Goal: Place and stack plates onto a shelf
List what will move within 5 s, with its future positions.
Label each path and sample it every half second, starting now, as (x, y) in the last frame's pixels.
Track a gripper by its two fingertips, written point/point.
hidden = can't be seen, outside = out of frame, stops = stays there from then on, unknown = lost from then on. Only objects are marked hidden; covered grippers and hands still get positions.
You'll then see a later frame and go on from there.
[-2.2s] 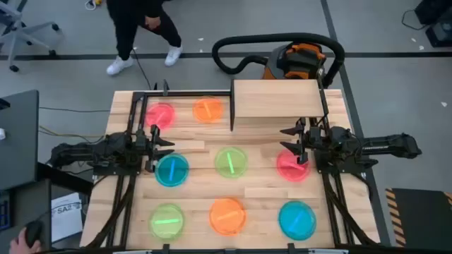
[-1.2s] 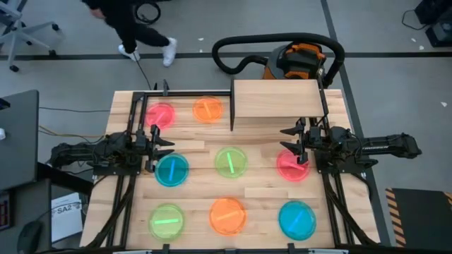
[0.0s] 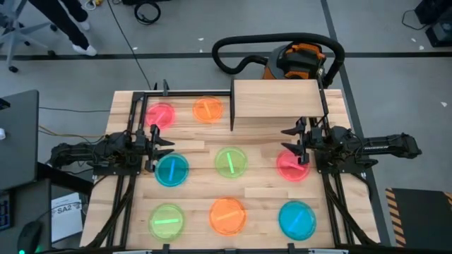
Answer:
translucent green plate: (231, 162) (231, 162) (231, 162) (231, 162) (231, 162) (231, 162) (231, 162) (231, 162) (230, 165) (231, 172) (231, 174)
robot's right gripper: (281, 143)/(281, 132) (285, 135)/(282, 128) (273, 133)/(273, 125) (250, 144)/(252, 136) (245, 154)/(250, 148) (245, 161)/(251, 157) (243, 165)/(249, 160) (241, 165)/(247, 161) (243, 164)/(246, 162) stops

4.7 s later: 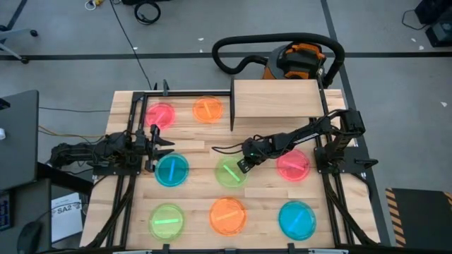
translucent green plate: (232, 172) (231, 176) (229, 160) (240, 129) (250, 105) (254, 98) (255, 96) (253, 95) (252, 93) (252, 93) (251, 101)
robot's right gripper: (244, 164)/(245, 163) (243, 164)/(243, 164) (242, 149)/(242, 149) (256, 122)/(256, 122) (268, 100)/(268, 100) (271, 94)/(272, 94) (270, 95)/(270, 96) (268, 94)/(268, 94) stops

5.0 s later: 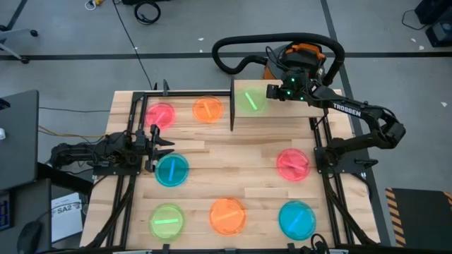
robot's left gripper: (175, 144)/(174, 150) (175, 144)/(174, 150) (175, 144)/(174, 150) (174, 144)/(174, 150) (172, 137)/(172, 142) (179, 139)/(179, 144) (174, 144)/(176, 149) (168, 149)/(170, 153) (166, 151)/(168, 155) (166, 152)/(168, 155) (167, 155)/(169, 159)
robot's right gripper: (266, 92)/(268, 92) (265, 92)/(268, 92) (265, 91)/(269, 92) (263, 87)/(268, 88) (255, 84)/(257, 84) (246, 95)/(247, 92) (238, 121)/(238, 117) (238, 139)/(236, 134) stops

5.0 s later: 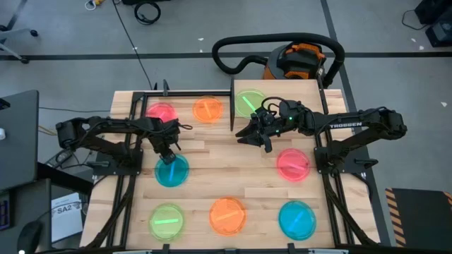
translucent blue plate: (172, 170) (173, 169) (177, 171) (189, 163) (204, 148) (213, 137) stops
robot's left gripper: (167, 155)/(169, 159) (168, 158)/(169, 159) (169, 159)/(169, 159) (178, 154)/(178, 154) (195, 136)/(195, 136) (202, 123)/(202, 123) (202, 122)/(202, 122) (202, 122)/(202, 122) (203, 122)/(203, 122) (205, 120)/(206, 122) (206, 119)/(207, 121)
robot's right gripper: (238, 141)/(236, 136) (238, 141)/(236, 136) (235, 131)/(235, 127) (236, 127)/(238, 126) (237, 128)/(240, 127) (232, 130)/(235, 128) (224, 136)/(227, 134) (226, 133)/(227, 133) stops

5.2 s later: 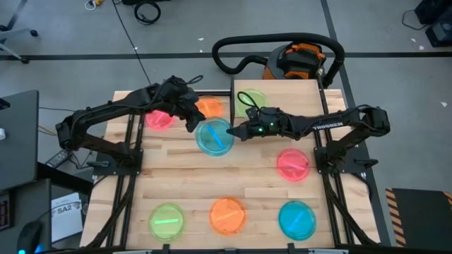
translucent blue plate: (215, 136) (216, 136) (220, 130) (241, 107) (263, 100) (277, 97) (287, 97) (293, 97) stops
robot's left gripper: (204, 117)/(206, 119) (201, 111)/(202, 114) (196, 109)/(198, 111) stops
robot's right gripper: (226, 130)/(227, 130) (227, 127)/(228, 126) (231, 120)/(231, 120) (254, 100)/(255, 100) (277, 93)/(278, 93) (291, 90)/(291, 90) (300, 91)/(300, 91) (305, 92)/(305, 92) stops

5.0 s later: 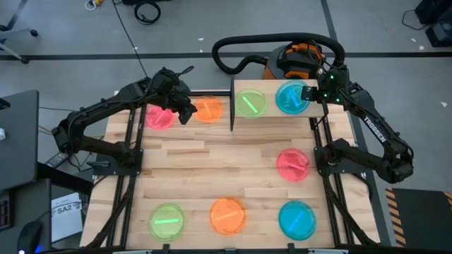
robot's left gripper: (196, 108)/(197, 111) (196, 108)/(197, 111) (196, 108)/(197, 111) (195, 107)/(196, 109) (185, 99)/(187, 101) (180, 105)/(182, 107) (174, 113)/(177, 114) (174, 116)/(176, 118) (170, 114)/(174, 118) (172, 117)/(176, 120) (170, 119)/(174, 123)
robot's right gripper: (305, 93)/(306, 93) (306, 93)/(307, 93) (305, 93)/(308, 94) (303, 94)/(306, 94) (298, 97)/(300, 97) (288, 106)/(290, 106) (279, 111)/(281, 111) (276, 118)/(278, 117) (272, 121)/(273, 120) stops

